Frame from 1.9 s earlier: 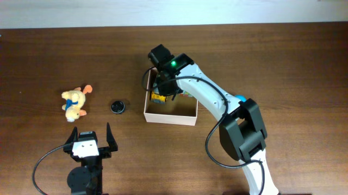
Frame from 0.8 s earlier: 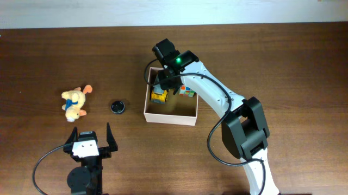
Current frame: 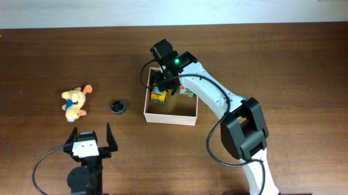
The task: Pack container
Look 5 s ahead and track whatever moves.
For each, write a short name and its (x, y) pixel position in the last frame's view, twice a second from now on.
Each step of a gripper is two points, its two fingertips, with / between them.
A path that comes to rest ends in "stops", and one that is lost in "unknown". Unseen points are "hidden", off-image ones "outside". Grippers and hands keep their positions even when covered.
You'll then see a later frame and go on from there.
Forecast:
robot's right gripper: (166, 83)/(166, 83) (161, 86)/(161, 86) (168, 82)/(168, 82) (170, 81)/(171, 81) (172, 86)/(172, 86) (173, 88)/(173, 88) (170, 84)/(171, 84) (180, 61)/(199, 56) (223, 61)/(244, 59) (225, 85)/(245, 83) (229, 96)/(247, 96)

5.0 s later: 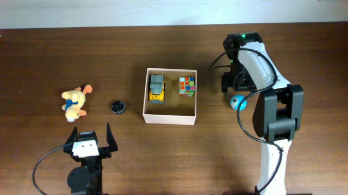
blue toy ball: (238, 102) (238, 102) (237, 102) (237, 102) (236, 81) (221, 54) hidden hidden hidden (173, 84) (172, 88)
robot's right gripper: (229, 96)/(247, 96) (229, 103)/(243, 103) (231, 102)/(240, 102) (232, 101)/(239, 102) (231, 78)/(238, 78) (212, 53)/(218, 52) (182, 64)/(188, 61) (176, 83)/(182, 80) (172, 83)/(178, 79) (170, 86)/(175, 82) (167, 87)/(177, 81)

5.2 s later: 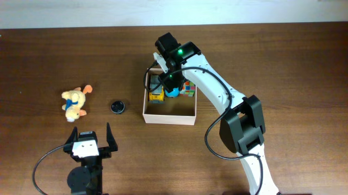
robot's left gripper: (77, 128)/(107, 124) (77, 128)/(107, 124) (77, 128)/(107, 124) (77, 128)/(107, 124) (77, 128)/(107, 124) (76, 123)/(107, 120) (68, 82)/(100, 80) (101, 73)/(124, 72) (100, 92)/(124, 89) (104, 99)/(128, 97) (106, 106)/(130, 104)
robot's right gripper: (166, 88)/(177, 80) (168, 89)/(179, 81) (187, 45)/(208, 39) (248, 41)/(275, 45) (249, 48)/(276, 51) stops

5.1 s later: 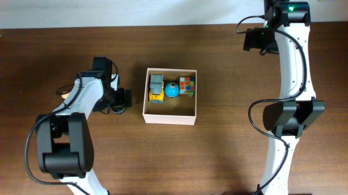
small black round cap: (117, 107) (117, 107) (117, 107) (117, 107) (120, 107) (121, 107) (120, 101) (125, 83) (137, 77) (157, 96) (157, 105)
robot's left gripper: (106, 107)/(130, 105) (109, 109)/(127, 107) (108, 110)/(126, 108) (109, 110)/(127, 108) (114, 109)/(130, 108) (116, 109)/(128, 108) (115, 105)/(127, 104) (109, 75)/(122, 74) (143, 77)/(157, 80) (156, 93)/(168, 98) (153, 104)/(165, 109)

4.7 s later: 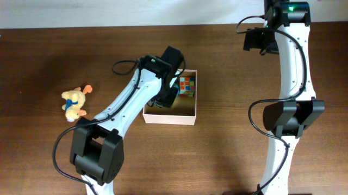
small black round cap: (161, 101) (154, 107) (152, 106) (153, 108) stops
yellow plush duck: (76, 103) (76, 103) (76, 103) (76, 103) (76, 103) (76, 103) (76, 103) (76, 104) (76, 105) (77, 106) (79, 88)
robot's left gripper: (155, 97)/(168, 102) (149, 104)/(161, 109) (146, 102)/(160, 107) (145, 100)/(163, 106) (150, 69)/(169, 75) (89, 72)/(116, 71) (68, 97)/(94, 93) (69, 101)/(88, 97) (73, 99)/(82, 97) (79, 103)/(79, 103) (76, 81)/(76, 81)

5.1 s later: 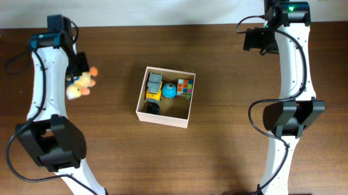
yellow plush duck: (80, 83) (125, 57) (157, 68) (162, 79) (166, 90) (170, 101) (172, 106) (173, 106) (174, 104) stops
robot's left gripper: (78, 74)/(78, 74) (121, 47)/(121, 47) (155, 57)/(156, 57) (171, 72)/(171, 72) (173, 81)/(174, 81) (176, 93)/(177, 93) (177, 102)/(178, 102) (176, 104)/(180, 108) (176, 92)/(185, 103) (178, 86)/(188, 98) (161, 35)/(184, 51)

